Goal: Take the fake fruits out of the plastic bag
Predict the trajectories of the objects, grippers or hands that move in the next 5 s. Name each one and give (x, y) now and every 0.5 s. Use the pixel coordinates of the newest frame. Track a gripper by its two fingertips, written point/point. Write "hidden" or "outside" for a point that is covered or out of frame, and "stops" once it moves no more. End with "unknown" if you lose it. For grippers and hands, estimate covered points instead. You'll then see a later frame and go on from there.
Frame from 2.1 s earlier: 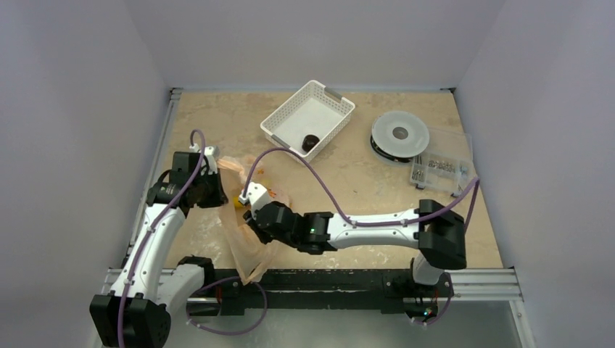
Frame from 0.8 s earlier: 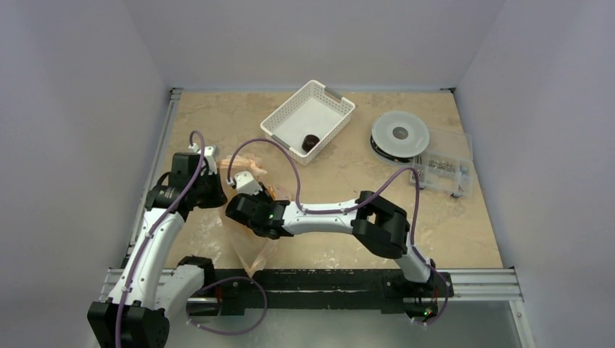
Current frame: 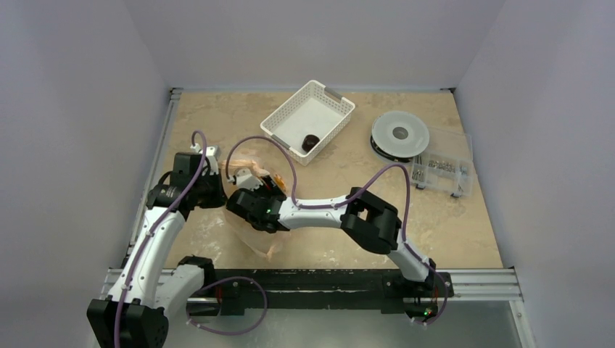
red and orange fake fruit: hidden hidden hidden hidden (266, 178) (304, 123) hidden hidden (319, 130) stops
robot's right gripper: (261, 196)/(277, 185) (267, 185)/(280, 176) (264, 181)/(274, 174) (249, 197)/(260, 189) (265, 188)/(274, 180) (315, 135)/(327, 134) (315, 100)/(327, 100) (316, 122)/(328, 122) (313, 127)/(333, 124) (301, 144)/(322, 138) (281, 228)/(298, 214)

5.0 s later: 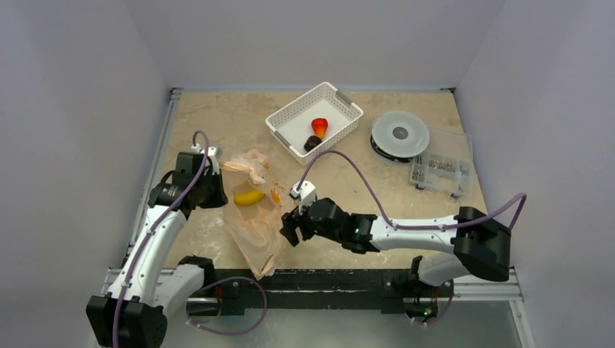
yellow fake banana: (249, 198) (249, 198) (249, 198) (249, 197) (250, 196) (249, 196) (249, 195) (248, 194) (252, 203) (264, 219) (305, 189)
robot's right gripper: (281, 229)/(297, 214) (244, 218)/(257, 212) (244, 211)/(256, 216) (257, 191)/(267, 200) (253, 183)/(264, 194) (251, 185)/(257, 191) (253, 186)/(259, 192) (251, 187)/(257, 192) (258, 195)/(264, 199) (251, 223)/(257, 223) (304, 195)/(312, 194)

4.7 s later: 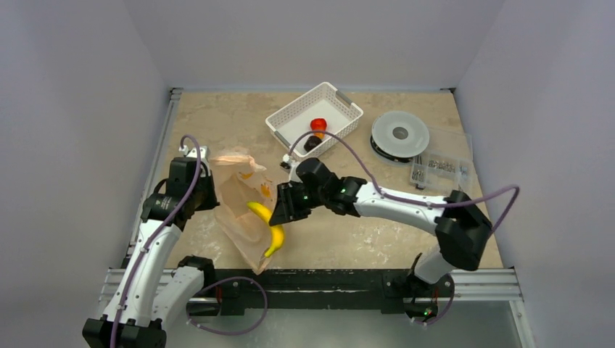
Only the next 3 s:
yellow fake banana: (271, 227) (329, 156) (329, 108) (335, 119) stops
robot's left gripper: (215, 198)/(216, 198) (214, 198)/(215, 198) (213, 199)/(215, 198) (201, 198)/(229, 195) (182, 187)/(212, 182) (147, 166)/(183, 165) (127, 162)/(166, 164)
robot's right gripper: (271, 222)/(278, 220) (337, 149)/(345, 150) (332, 101)/(339, 103) (335, 107)/(343, 107) (329, 121)/(347, 119) (337, 99)/(363, 97) (415, 104)/(452, 106)

